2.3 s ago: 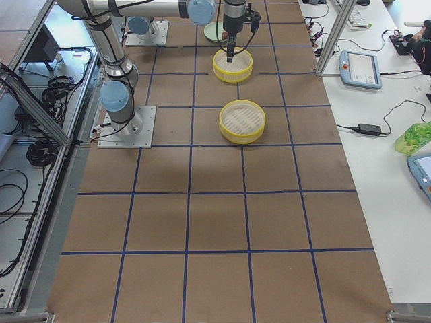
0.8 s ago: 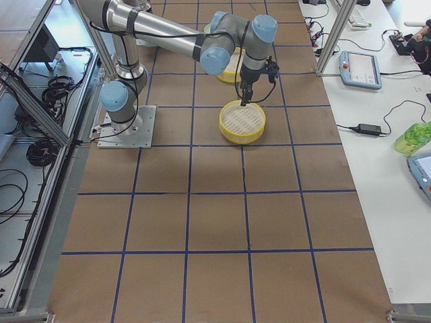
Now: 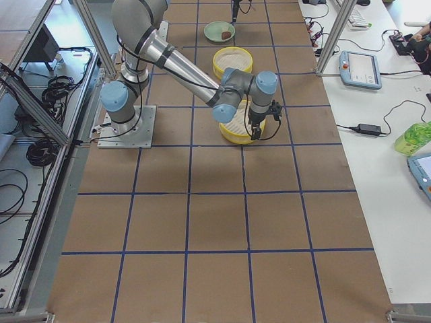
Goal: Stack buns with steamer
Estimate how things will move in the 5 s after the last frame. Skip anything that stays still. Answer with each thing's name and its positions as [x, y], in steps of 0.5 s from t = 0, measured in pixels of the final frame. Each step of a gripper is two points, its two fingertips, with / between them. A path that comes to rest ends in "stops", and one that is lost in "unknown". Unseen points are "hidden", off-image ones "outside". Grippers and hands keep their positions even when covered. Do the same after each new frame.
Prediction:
yellow steamer basket: [242, 122] [242, 122] [243, 119] [245, 114] [244, 106] [241, 96] [239, 88] [239, 86] [239, 73] [240, 60] [238, 56]
right gripper: [255, 140]/[256, 135] [250, 142]/[251, 138] [249, 139]/[250, 135] [251, 132]/[251, 128] [249, 124]/[250, 120] [246, 114]/[247, 111] [244, 107]/[244, 103] [244, 105]/[244, 101] [243, 90]/[244, 87] [243, 76]/[244, 73] [241, 70]/[242, 67]
left gripper: [234, 22]/[234, 19] [230, 27]/[230, 24] [227, 29]/[228, 26] [225, 30]/[226, 26] [228, 29]/[228, 26] [232, 28]/[233, 25] [237, 30]/[238, 27] [239, 39]/[240, 36] [240, 40]/[241, 37] stops

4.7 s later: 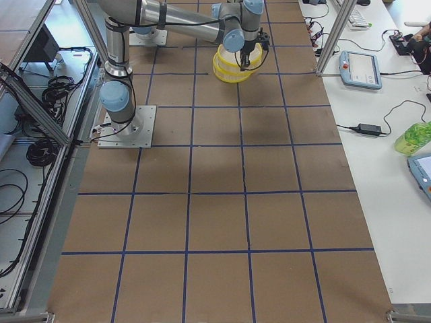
right gripper: [243, 71]/[244, 67] [240, 70]/[241, 67] [238, 69]/[238, 66] [236, 69]/[236, 66] [238, 68]/[238, 64] [239, 66]/[240, 61] [237, 62]/[238, 58] [234, 59]/[235, 55] stops
left gripper: [241, 41]/[242, 38] [241, 43]/[242, 40] [242, 45]/[242, 42] [242, 49]/[242, 46] [242, 51]/[242, 48] [242, 52]/[242, 48] [243, 49]/[243, 45] [244, 46]/[244, 42] outside outside outside

